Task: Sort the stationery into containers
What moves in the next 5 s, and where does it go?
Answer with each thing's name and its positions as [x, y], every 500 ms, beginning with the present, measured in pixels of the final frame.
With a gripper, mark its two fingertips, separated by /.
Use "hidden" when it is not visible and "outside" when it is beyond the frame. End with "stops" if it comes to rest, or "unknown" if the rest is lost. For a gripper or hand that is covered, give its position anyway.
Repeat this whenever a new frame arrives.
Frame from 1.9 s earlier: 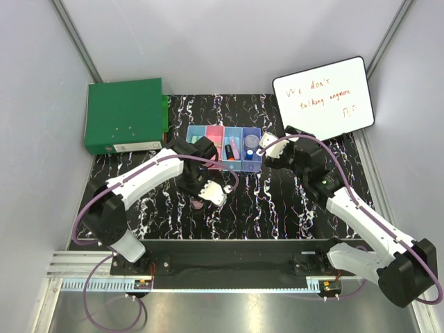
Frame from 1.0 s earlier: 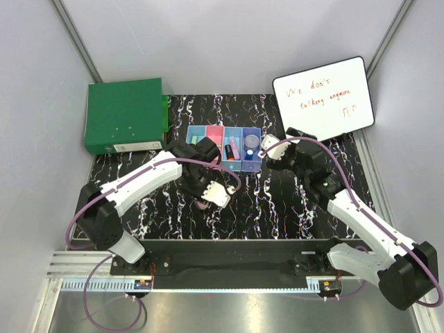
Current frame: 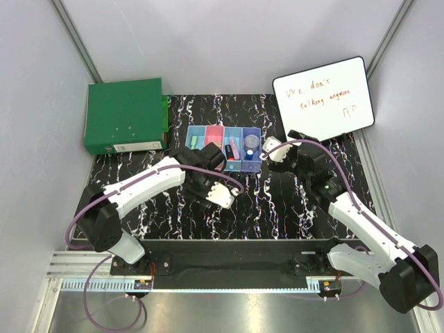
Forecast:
robot's left gripper: [202, 181]/[194, 195] [206, 164]/[199, 181] [204, 129]/[207, 144] [212, 132]/[210, 145] [215, 136]/[212, 148] [218, 136]/[214, 149] [217, 137]/[213, 150] [216, 145]/[215, 147] [214, 151]/[214, 152] [216, 149]/[215, 153] [219, 139]/[218, 143]
robot's right gripper: [286, 154]/[300, 133] [286, 155]/[300, 135] [285, 156]/[297, 135] [285, 156]/[297, 135] [284, 157]/[296, 136] [284, 156]/[296, 135] [282, 148]/[296, 127] [282, 145]/[297, 125] stops

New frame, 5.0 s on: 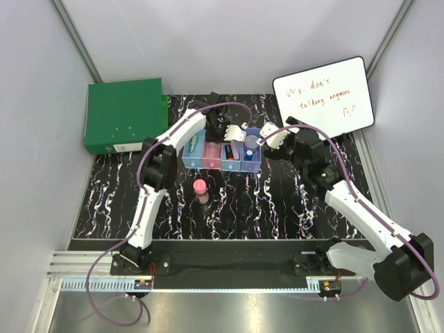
four-compartment pastel organizer: [223, 149] [223, 149] [222, 150] [221, 151] [222, 152] [225, 154] [225, 156] [224, 159] [224, 160] stops
robot's left gripper: [219, 139]/[218, 143] [218, 138]/[216, 146] [217, 141]/[214, 150] [216, 145]/[212, 154] [216, 148]/[212, 156] [219, 156]/[215, 164] [219, 159]/[217, 168] [218, 157]/[217, 167] [219, 143]/[216, 156] [219, 143]/[213, 155] [218, 148]/[212, 160]

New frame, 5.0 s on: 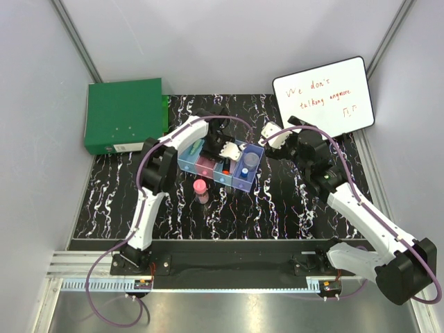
robot's left gripper: [218, 149]/[211, 161] [217, 153]/[210, 163] [214, 158]/[213, 159] [219, 154]/[219, 154] [216, 150]/[214, 157] [216, 151]/[213, 158] [222, 148]/[220, 155] [224, 151]/[221, 159] [223, 152]/[220, 162] [221, 158]/[221, 158] [221, 154]/[221, 154]
robot's right gripper: [282, 141]/[298, 120] [282, 141]/[298, 120] [282, 141]/[298, 120] [282, 140]/[297, 119] [282, 139]/[297, 118] [280, 150]/[289, 127] [276, 143]/[284, 121] [274, 141]/[282, 119] [271, 139]/[279, 116] stops

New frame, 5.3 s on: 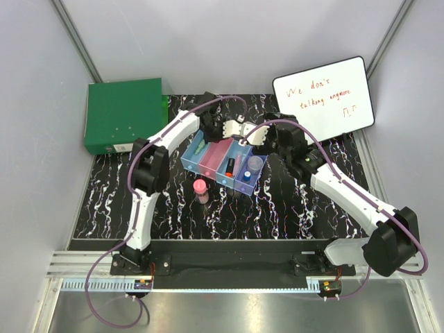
robot's left gripper: [218, 142]/[218, 142] [218, 139]/[218, 148] [221, 141]/[222, 150] [210, 126]/[212, 136] [200, 120]/[204, 130] [197, 117]/[201, 127] stops
robot's right gripper: [270, 137]/[278, 114] [270, 136]/[278, 113] [268, 142]/[278, 120] [270, 158]/[284, 143] [260, 155]/[276, 146] [259, 159]/[271, 152] [257, 150]/[268, 144] [258, 150]/[263, 146] [262, 146]/[263, 145] [263, 145]/[263, 143] [265, 149]/[265, 148]

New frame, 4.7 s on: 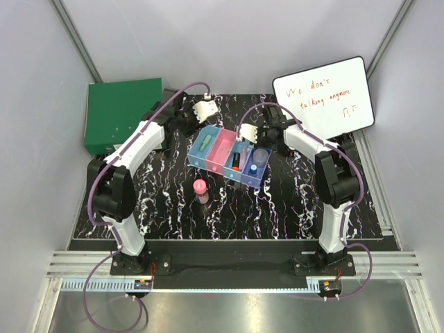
four-compartment pastel organizer: [229, 157] [234, 165] [239, 172] [239, 172] [239, 172] [239, 172] [240, 172] stops
small tan eraser: [230, 148] [233, 157] [235, 164] [235, 164] [235, 164] [235, 164] [236, 164] [236, 164] [237, 164] [237, 164] hidden
robot's left gripper: [194, 119]/[199, 129] [196, 120]/[201, 130] [210, 128]/[214, 138] [222, 135]/[229, 143] [225, 155]/[233, 160] [225, 158]/[235, 161] [228, 160]/[238, 163] [233, 162]/[240, 162] [236, 165]/[241, 164] [236, 165]/[241, 165] [238, 167]/[241, 167]
robot's right gripper: [264, 145]/[264, 144] [266, 151]/[265, 150] [264, 154]/[262, 141] [267, 134]/[274, 117] [283, 120]/[299, 106] [286, 119]/[303, 106] [285, 119]/[303, 106] [284, 120]/[302, 106] [283, 120]/[301, 107] stops

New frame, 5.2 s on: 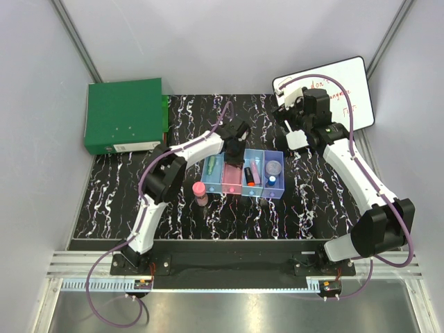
robot's left gripper: [240, 167]/[240, 167] [239, 163]/[240, 163] [232, 146]/[232, 146] [211, 160]/[212, 160] [209, 168]/[216, 170] [216, 148]/[224, 151] [201, 153]/[209, 164] [195, 181]/[203, 191] [196, 183]/[204, 193] [194, 185]/[203, 195] [200, 187]/[206, 195]
robot's right gripper: [280, 120]/[298, 108] [280, 120]/[297, 108] [280, 120]/[298, 107] [282, 118]/[300, 105] [282, 120]/[300, 106] [281, 122]/[299, 108] [281, 128]/[297, 109] [289, 130]/[305, 110] [289, 135]/[304, 114] stops

